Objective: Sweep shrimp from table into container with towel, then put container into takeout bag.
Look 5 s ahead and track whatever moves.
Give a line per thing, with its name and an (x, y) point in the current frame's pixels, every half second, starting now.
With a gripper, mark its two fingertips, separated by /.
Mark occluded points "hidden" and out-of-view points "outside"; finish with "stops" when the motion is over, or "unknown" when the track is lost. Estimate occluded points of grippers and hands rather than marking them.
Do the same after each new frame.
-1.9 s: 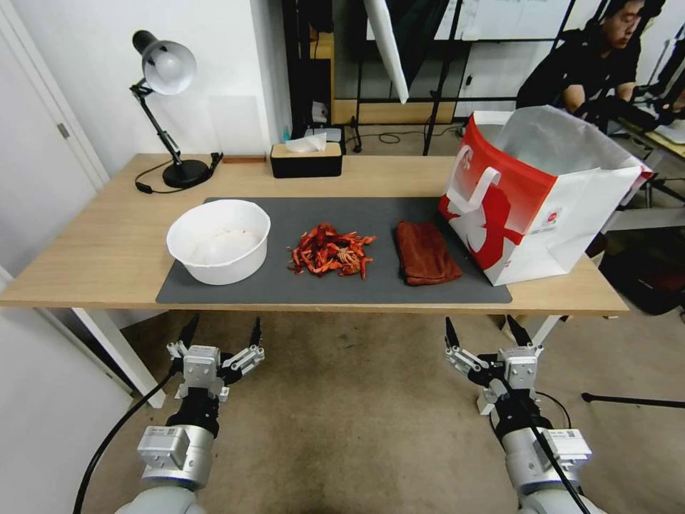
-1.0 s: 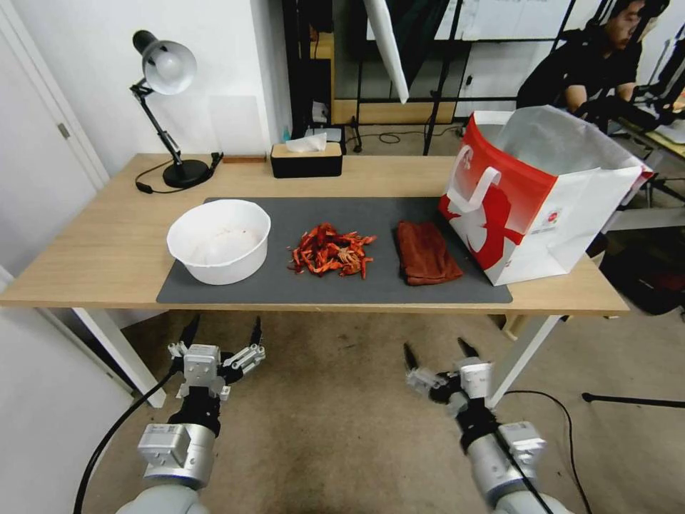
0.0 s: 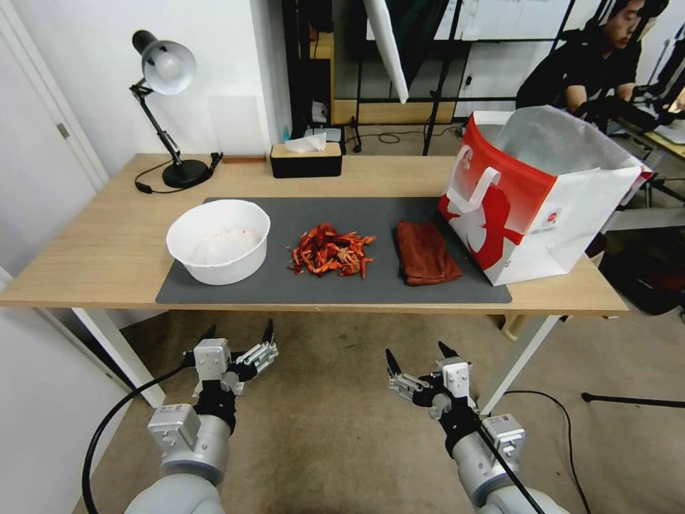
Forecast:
robot's left gripper: (215, 328)/(268, 322) (215, 329)/(269, 323) (214, 327)/(268, 321) (192, 295)/(246, 287) (180, 245)/(230, 244) (191, 210)/(233, 233) (218, 235)/(232, 281) (211, 240)/(212, 287) (225, 250)/(216, 294) (222, 260)/(216, 283) (215, 273)/(215, 273)
robot's right gripper: (439, 343)/(389, 351) (440, 343)/(389, 351) (441, 343)/(391, 350) (443, 342)/(392, 350) (444, 343)/(393, 351) (446, 349)/(396, 356) (444, 351)/(394, 359) (443, 352)/(393, 361) (443, 355)/(393, 363) stops

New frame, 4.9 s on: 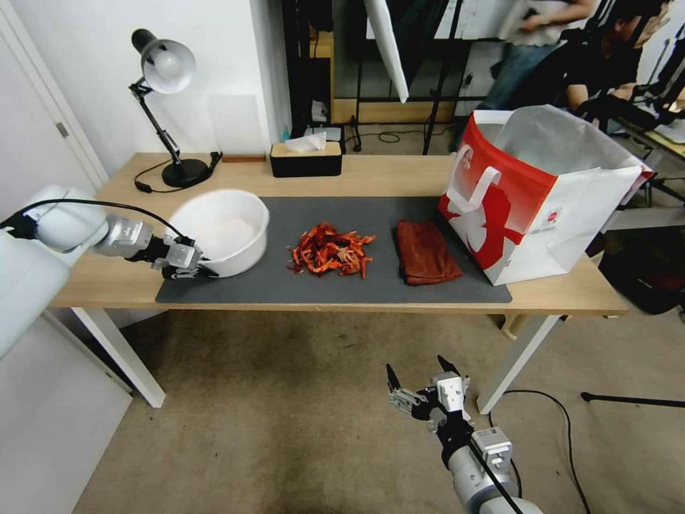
white round container: (217, 233) (213, 229) (239, 287) (264, 344) (285, 389) (284, 383) (294, 356) (306, 347) (314, 345) stops
robot's left gripper: (216, 269)/(215, 274) (211, 275)/(211, 275) (230, 291)/(230, 291) (256, 374)/(256, 374) (245, 431)/(244, 431) (250, 429)/(249, 429) (269, 392)/(269, 392) (280, 382)/(280, 382) (287, 379)/(287, 379) stops
robot's right gripper: (438, 357)/(389, 365) (439, 357)/(390, 366) (439, 356)/(389, 365) (441, 356)/(392, 365) (447, 355)/(396, 363) (451, 352)/(400, 360) (458, 346)/(405, 354) (466, 333)/(411, 341) (489, 279)/(435, 280) (480, 257)/(432, 260) (471, 244)/(426, 244)

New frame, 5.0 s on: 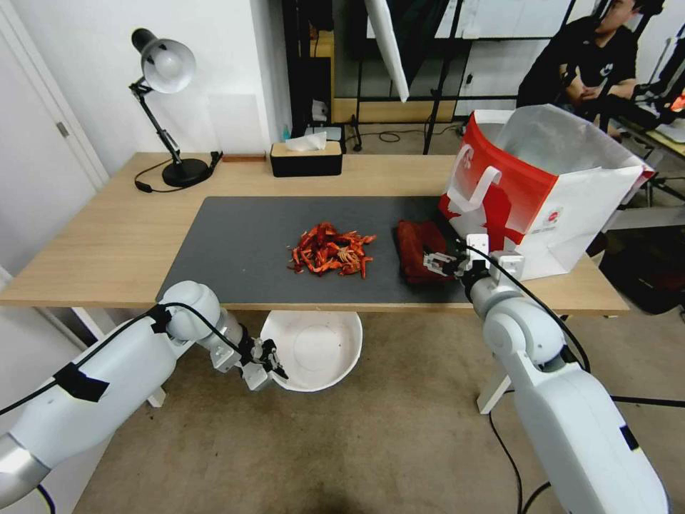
rust-red towel: (426, 254) (426, 254) (426, 254) (424, 253) (426, 252) (420, 240) (402, 214) (386, 210) (374, 223) (365, 232) (356, 244)
robot's right gripper: (471, 244)/(426, 244) (460, 243)/(417, 245) (451, 247)/(411, 248) (441, 253)/(417, 253) (430, 254)/(427, 253) (426, 247)/(425, 247) (412, 220)/(411, 221) (402, 204)/(400, 204) (382, 222)/(380, 223) (370, 238)/(369, 239) (366, 250)/(364, 251)

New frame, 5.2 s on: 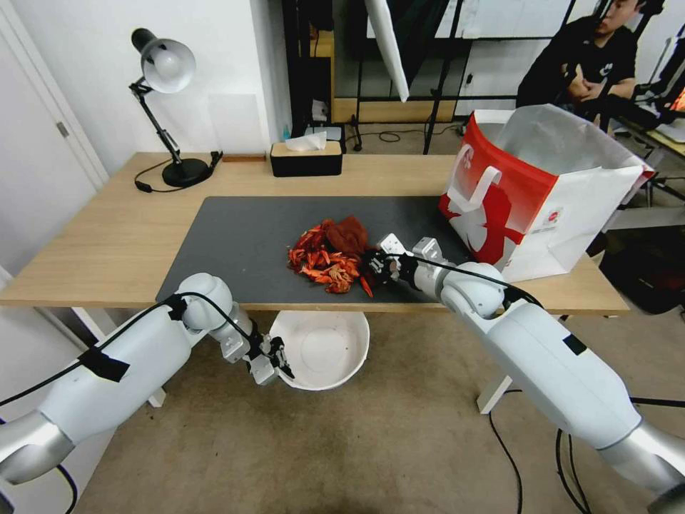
white round container: (319, 344) (320, 348) (316, 346) (314, 345) (312, 344) (310, 344) (309, 345) (306, 346) (304, 349) (301, 352) (299, 354)
rust-red towel: (354, 247) (350, 256) (346, 265) (339, 278) (337, 289) (339, 299) (335, 298) (325, 267) (324, 238) (330, 210) (330, 202)
pile of red shrimp: (325, 259) (322, 264) (319, 271) (312, 284) (307, 297) (307, 302) (307, 303) (306, 305) (305, 306) stops
robot's left gripper: (291, 376)/(290, 376) (290, 376)/(290, 376) (291, 381)/(291, 381) (287, 379)/(287, 380) (284, 378)/(284, 378) (283, 378)/(283, 378) (282, 380)/(282, 380) (280, 382)/(280, 382) (276, 386)/(275, 386) (275, 390)/(275, 390) (270, 395)/(270, 395)
robot's right gripper: (363, 253)/(362, 254) (363, 256)/(362, 257) (360, 263)/(359, 264) (350, 279)/(349, 281) (349, 293)/(347, 294) (350, 304)/(349, 306) (348, 309)/(346, 311) (339, 291)/(338, 293) (333, 216)/(331, 217) (340, 205)/(338, 205) (337, 202)/(336, 203)

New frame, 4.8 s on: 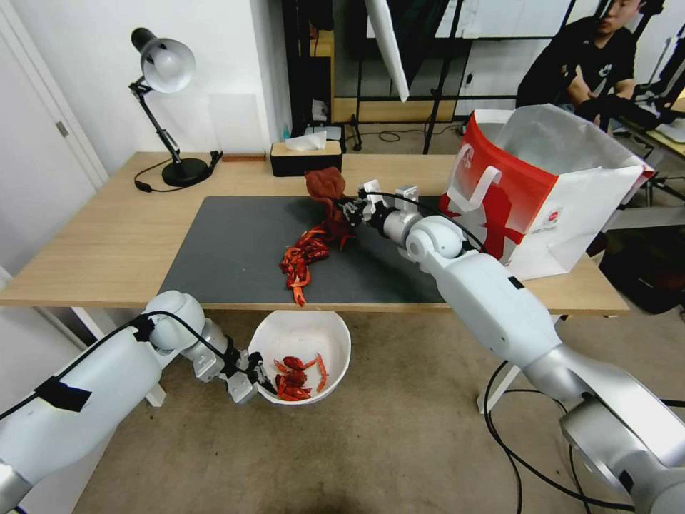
white round container: (300, 353) (298, 354) (297, 355) (295, 357) (293, 351) (290, 344) stops
rust-red towel: (330, 199) (331, 208) (332, 217) (333, 226) (321, 234) (314, 245) (308, 258) (303, 271) (299, 279) (296, 284) (292, 289)
pile of red shrimp: (304, 309) (303, 311) (302, 312) (301, 313) (299, 314) (294, 313) (293, 320) (291, 329) (290, 341) (290, 346) (289, 352)
robot's left gripper: (273, 392)/(273, 392) (267, 398)/(267, 399) (270, 397)/(270, 397) (270, 396)/(270, 396) (267, 389)/(267, 389) (266, 381)/(265, 381) stops
robot's right gripper: (338, 199)/(337, 199) (338, 208)/(337, 209) (351, 214)/(350, 215) (341, 230)/(340, 231) (329, 240)/(328, 241) (323, 250)/(322, 251) (318, 262)/(317, 263) (317, 274)/(316, 276) (314, 284)/(313, 285) (311, 288)/(310, 289) (305, 292)/(304, 293)

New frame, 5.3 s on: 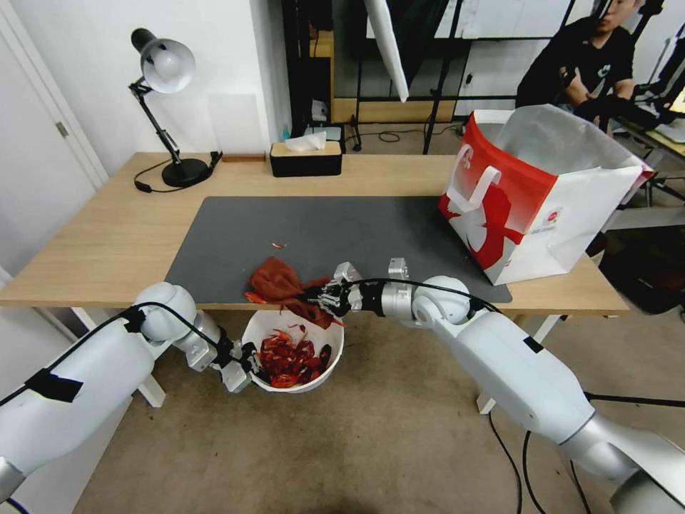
white round container: (292, 345) (294, 346) (294, 345) (292, 345) (290, 347) (285, 346) (280, 348) (275, 347) (272, 346) stops
rust-red towel: (290, 291) (284, 299) (282, 303) (279, 281) (282, 225) (293, 194) (303, 222) (285, 232) (276, 250) (270, 269) (265, 290)
pile of red shrimp: (289, 356) (294, 359) (294, 360) (291, 359) (290, 360) (286, 360) (280, 363) (275, 361) (273, 360) stops
robot's left gripper: (267, 382)/(267, 382) (270, 383)/(270, 384) (270, 382)/(270, 382) (267, 383)/(267, 384) (267, 385)/(267, 385) (261, 385)/(261, 385) (257, 388)/(257, 388) (252, 386)/(252, 386) (250, 386)/(249, 386) stops
robot's right gripper: (302, 293)/(301, 295) (296, 299)/(296, 301) (296, 310)/(295, 312) (293, 289)/(292, 290) (291, 232)/(290, 233) (302, 195)/(300, 195) (312, 221)/(311, 222) (295, 237)/(294, 238) (281, 256)/(280, 257) (279, 272)/(278, 274) (275, 289)/(275, 291)

